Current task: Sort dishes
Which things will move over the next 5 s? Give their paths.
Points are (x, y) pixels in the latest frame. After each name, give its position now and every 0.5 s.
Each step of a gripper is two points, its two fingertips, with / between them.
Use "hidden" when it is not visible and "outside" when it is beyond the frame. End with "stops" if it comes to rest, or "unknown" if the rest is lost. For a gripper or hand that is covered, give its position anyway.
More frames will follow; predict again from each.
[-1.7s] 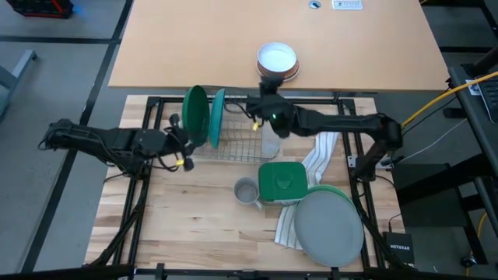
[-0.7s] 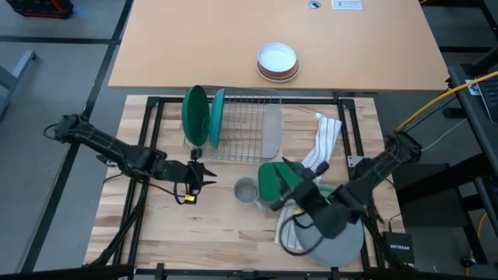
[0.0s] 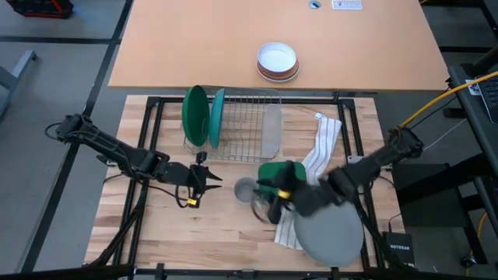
grey plate: (328, 229) (328, 229) (328, 229) (328, 229) (328, 229) (328, 229) (329, 229) (329, 231) (324, 233) (319, 235) (314, 237)
robot's right gripper: (253, 189)/(257, 182) (276, 227)/(279, 222) (292, 245)/(296, 238) (294, 253)/(300, 248) (298, 248)/(303, 243) (296, 244)/(302, 240) (298, 246)/(303, 243) (301, 248)/(302, 248) (303, 251)/(303, 251) (303, 247)/(303, 247) (300, 253)/(300, 252)

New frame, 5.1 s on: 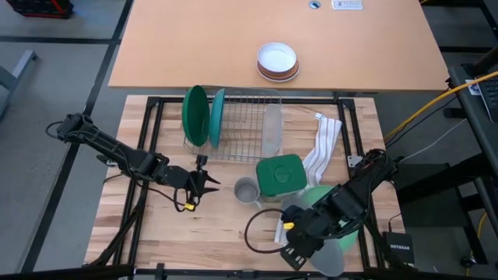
grey plate: (313, 237) (278, 225) (251, 200) (232, 164) (237, 119) (243, 88) (254, 82) (263, 84) (252, 84) (261, 89) (276, 96)
robot's left gripper: (220, 184)/(219, 189) (218, 190)/(217, 195) (214, 199)/(212, 204) (212, 203)/(210, 208) (212, 203)/(210, 208) (212, 203)/(210, 208) (213, 200)/(212, 205) (216, 191)/(216, 196) (218, 187)/(217, 192) (219, 181)/(219, 185) (221, 170)/(222, 175)
robot's right gripper: (298, 253)/(298, 253) (272, 250)/(272, 250) (254, 231)/(254, 231) (244, 189)/(244, 189) (250, 144)/(250, 144) (252, 111)/(252, 111) (268, 103)/(268, 103) (280, 103)/(280, 103) (267, 98)/(267, 98) (281, 101)/(281, 101) (295, 102)/(295, 102)

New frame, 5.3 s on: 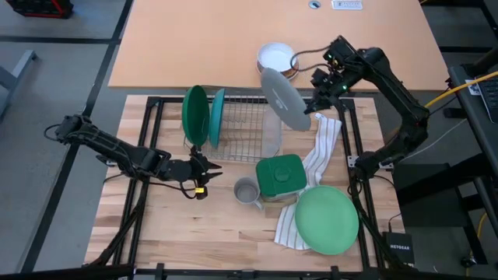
grey plate: (286, 100) (298, 84) (291, 72) (275, 85) (260, 98) (244, 111) (244, 115) (244, 118) (241, 119) stops
robot's left gripper: (221, 168)/(222, 173) (222, 162)/(223, 167) (222, 155)/(223, 159) stops
robot's right gripper: (304, 113)/(304, 113) (317, 110)/(317, 110) (296, 94)/(296, 94) (264, 113)/(264, 113) (249, 121)/(249, 121) (247, 124)/(247, 124) (244, 129)/(244, 129) (246, 129)/(246, 129) (243, 131)/(244, 130) (239, 127)/(240, 126) (237, 127)/(238, 125)

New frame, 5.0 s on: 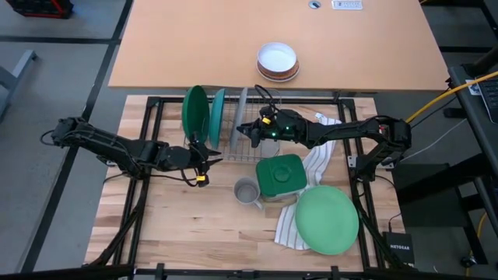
robot's right gripper: (237, 127)/(238, 125) (238, 124)/(239, 123) (237, 127)/(239, 125) (243, 130)/(244, 128) (245, 131)/(246, 129) (253, 133)/(254, 131) (263, 130)/(264, 128) (261, 115)/(264, 113) (244, 110)/(247, 108) (230, 110)/(232, 108) (230, 112)/(232, 110)

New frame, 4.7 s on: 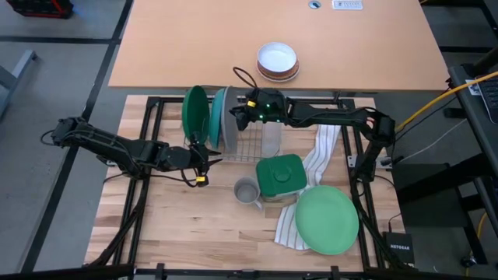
robot's left gripper: (221, 154)/(222, 159) (220, 141)/(221, 145) (222, 132)/(223, 136) (219, 125)/(221, 130) (213, 123)/(215, 127) (211, 126)/(213, 131) (213, 133)/(214, 138) (212, 154)/(213, 159) (211, 163)/(212, 168) (208, 168)/(208, 173) (207, 172)/(206, 178)
robot's right gripper: (230, 111)/(233, 109) (230, 112)/(232, 110) (229, 110)/(231, 108) (229, 110)/(231, 107) (229, 110)/(231, 107) (229, 110)/(231, 107) (239, 110)/(241, 107) (268, 174)/(268, 170) (279, 229)/(280, 225) (287, 249)/(290, 246) (291, 234)/(295, 232)

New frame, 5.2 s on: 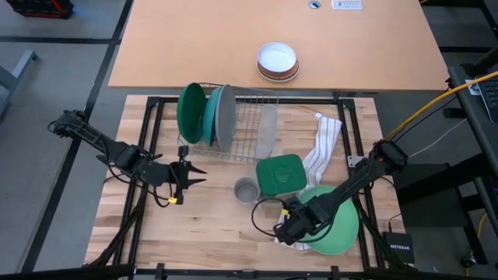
light green plate: (327, 219) (328, 219) (329, 220) (327, 226) (327, 230) (313, 229) (283, 216) (252, 186) (240, 154) (236, 118) (229, 102)
container with green lid: (281, 177) (281, 177) (281, 177) (281, 177) (281, 177) (281, 177) (279, 170) (275, 161) stops
robot's left gripper: (207, 173)/(206, 178) (206, 175)/(206, 180) (206, 175)/(205, 180) (206, 175)/(206, 180) (206, 175)/(206, 180) (206, 176)/(205, 181) (200, 187)/(199, 192) (196, 193)/(194, 198) stops
robot's right gripper: (290, 230)/(294, 228) (295, 228)/(299, 226) (296, 230)/(300, 229) (300, 236)/(301, 236) (303, 244)/(303, 244) (298, 251)/(298, 251) (264, 219)/(264, 219) (241, 195)/(241, 195) (231, 153)/(231, 153) (229, 103)/(229, 103) (227, 109)/(227, 109)

